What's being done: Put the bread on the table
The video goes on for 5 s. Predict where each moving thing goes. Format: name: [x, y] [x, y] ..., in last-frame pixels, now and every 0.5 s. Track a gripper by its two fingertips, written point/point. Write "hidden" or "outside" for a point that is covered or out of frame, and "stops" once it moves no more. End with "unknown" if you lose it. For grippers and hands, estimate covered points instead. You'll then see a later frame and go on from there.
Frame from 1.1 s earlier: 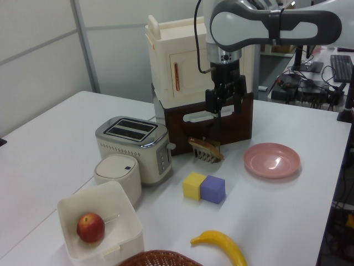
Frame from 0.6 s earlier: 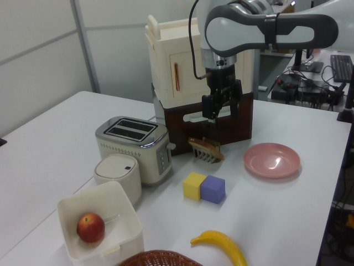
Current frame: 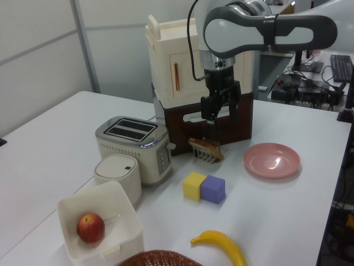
gripper: [233, 119]/[215, 131] [235, 119]/[217, 132] [235, 119]/[217, 132] [235, 119]/[217, 132] [235, 119]/[217, 132] [235, 119]/[217, 132] [235, 119]/[217, 132] [234, 120]/[217, 133] [214, 147]/[197, 165] [182, 219]/[161, 245] outside

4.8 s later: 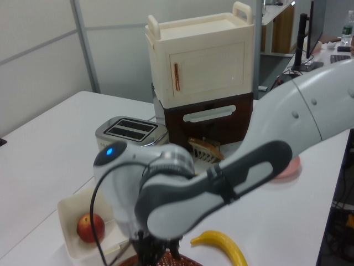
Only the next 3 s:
orange and white bread roll: hidden hidden hidden hidden [195, 204] [202, 199] [196, 222]
gripper: [176, 260]/outside outside outside [170, 265]/outside [185, 196]/[183, 198] [204, 178]/[194, 188] [219, 141]/[201, 155]

